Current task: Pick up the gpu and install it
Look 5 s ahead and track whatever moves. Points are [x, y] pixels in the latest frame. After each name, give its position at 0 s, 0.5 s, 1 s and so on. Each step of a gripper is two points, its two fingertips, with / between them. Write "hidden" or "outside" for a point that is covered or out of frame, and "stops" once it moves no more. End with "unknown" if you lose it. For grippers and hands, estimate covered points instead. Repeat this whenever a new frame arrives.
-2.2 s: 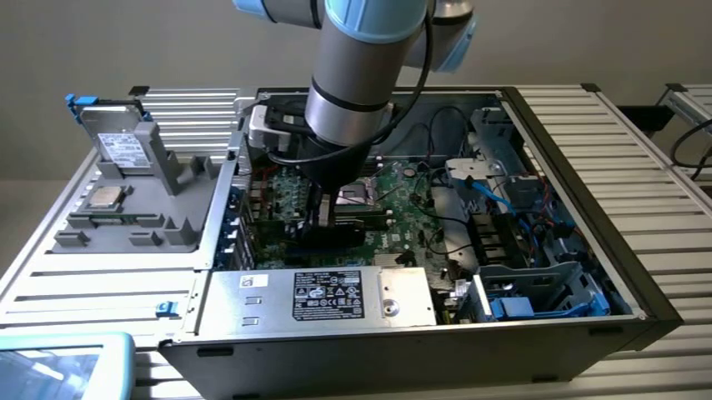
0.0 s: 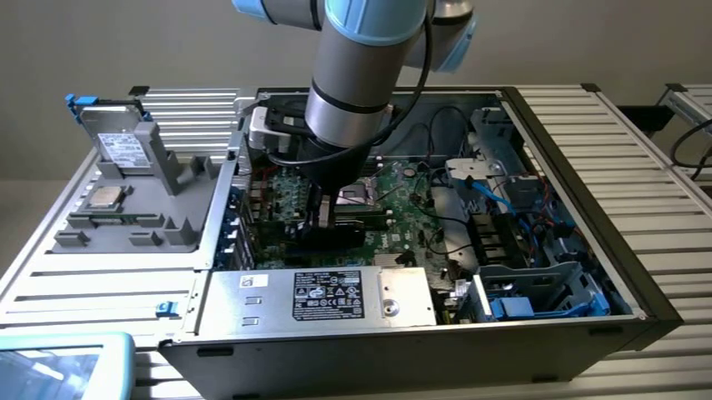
gripper: [311, 226]/[311, 237] [311, 226]/[310, 237] [311, 222]/[310, 241] [311, 220]/[310, 238] [311, 216]/[310, 234] [310, 208]/[309, 227] [309, 207]/[309, 219] [316, 215]/[316, 216] [325, 215]/[325, 216] stops

